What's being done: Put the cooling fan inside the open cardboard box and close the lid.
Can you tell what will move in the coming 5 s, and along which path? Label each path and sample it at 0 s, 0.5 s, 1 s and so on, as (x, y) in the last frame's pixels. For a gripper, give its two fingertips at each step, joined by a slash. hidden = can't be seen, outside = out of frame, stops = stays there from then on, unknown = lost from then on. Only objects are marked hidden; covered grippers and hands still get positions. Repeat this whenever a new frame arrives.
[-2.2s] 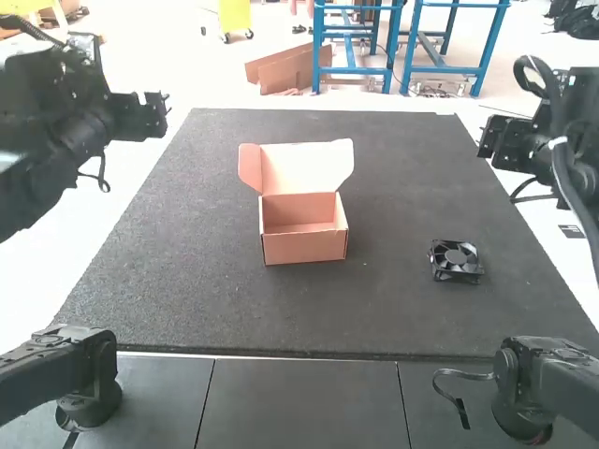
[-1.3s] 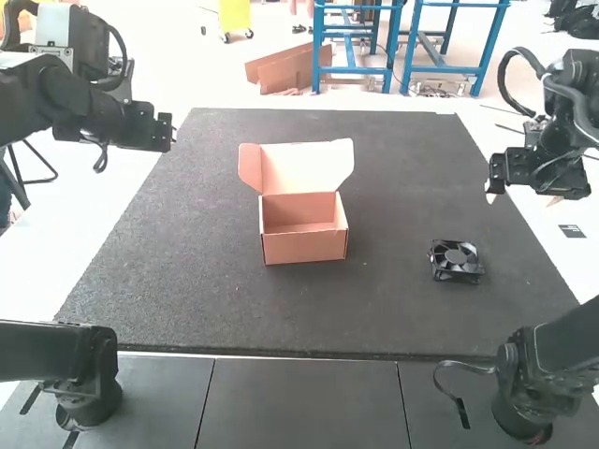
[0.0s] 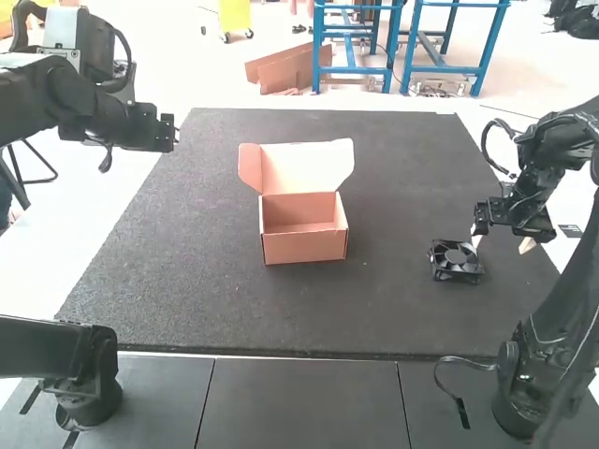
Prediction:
black cooling fan: (456, 261) (456, 262) (456, 262) (448, 246) (403, 160) (358, 143) (315, 173) (304, 202) (302, 231) stops
robot's left gripper: (128, 139)/(179, 140) (128, 138)/(179, 138) (128, 139)/(179, 139) (127, 135)/(178, 135) (130, 145)/(181, 145) (131, 159)/(181, 160) (130, 159)/(180, 160) (130, 158)/(180, 158) (130, 158)/(180, 158) (130, 154)/(180, 154) (140, 151)/(188, 151)
robot's right gripper: (477, 244)/(519, 248) (475, 252)/(516, 257) (478, 268)/(502, 271) (480, 258)/(480, 258) (449, 145)/(449, 145) (354, 161)/(354, 161) (332, 177)/(332, 177) (323, 210)/(323, 210) (320, 215)/(320, 215) (293, 195)/(329, 204) (310, 145)/(346, 153)

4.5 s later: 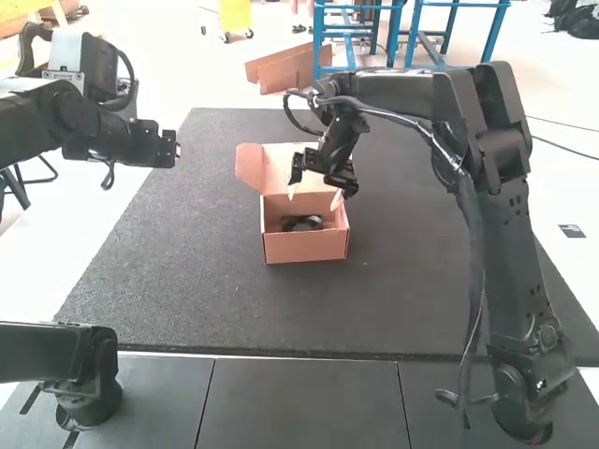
robot's left gripper: (130, 154)/(180, 154) (140, 151)/(188, 151) (165, 154)/(209, 156) (181, 149)/(222, 151) (191, 145)/(230, 146) (214, 145)/(251, 146) (218, 150)/(256, 151) (218, 151)/(256, 151) (218, 148)/(256, 148) (219, 138)/(259, 139) (215, 142)/(256, 143)
robot's right gripper: (293, 195)/(329, 204) (310, 145)/(346, 153) (344, 133)/(377, 129) (344, 134)/(376, 130) (349, 142)/(379, 141) (347, 146)/(372, 148) (354, 147)/(358, 148) (355, 148)/(355, 148) (354, 148)/(355, 148) (359, 150)/(359, 150) (353, 154)/(353, 154)

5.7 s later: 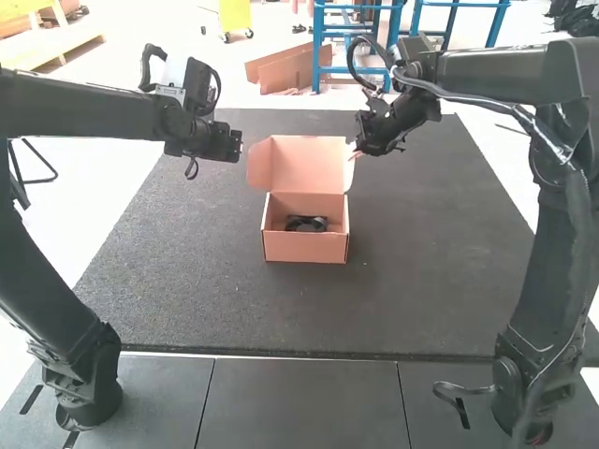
cardboard box with hinged lid: (304, 199) (305, 198) (306, 198) (305, 199) (305, 206) (305, 210) (304, 214) (304, 218) (304, 219) (304, 222) (304, 228)
robot's left gripper: (197, 145)/(240, 149) (217, 147)/(258, 152) (230, 150)/(270, 155) (230, 152)/(270, 158) (236, 171)/(275, 178) (225, 190)/(265, 199) (212, 172)/(254, 183) (223, 126)/(266, 136) (254, 136)/(294, 149) (265, 170)/(303, 185) (267, 208)/(303, 225)
robot's right gripper: (349, 155)/(349, 155) (347, 155)/(347, 155) (345, 159)/(345, 159) (334, 173)/(334, 173) (338, 189)/(338, 189) (332, 213)/(332, 213) (321, 207)/(349, 211) (343, 169)/(377, 173) (391, 146)/(431, 144) (402, 158)/(442, 155) (399, 165)/(438, 164)

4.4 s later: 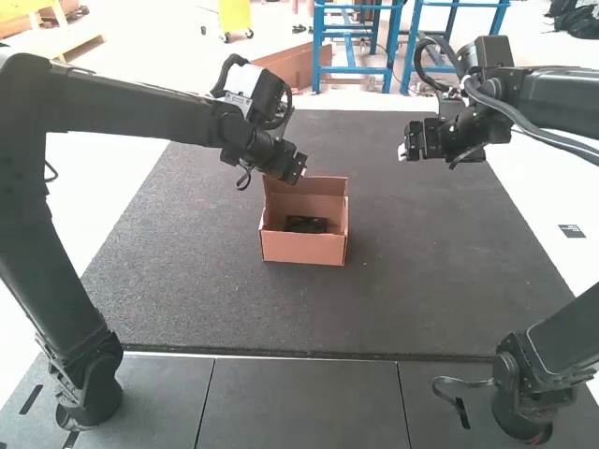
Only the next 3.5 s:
robot's left gripper: (265, 158)/(304, 173) (265, 206)/(302, 223) (267, 93)/(311, 102) (207, 90)/(252, 94) (164, 137)/(210, 143) (158, 168)/(203, 177) (163, 197)/(208, 205) (132, 207)/(181, 208)
robot's right gripper: (403, 156)/(443, 154) (399, 164)/(439, 163) (393, 153)/(432, 152) (402, 126)/(444, 121) (431, 163)/(479, 157) (448, 189)/(500, 181) (445, 216)/(494, 209) (444, 220)/(493, 213)

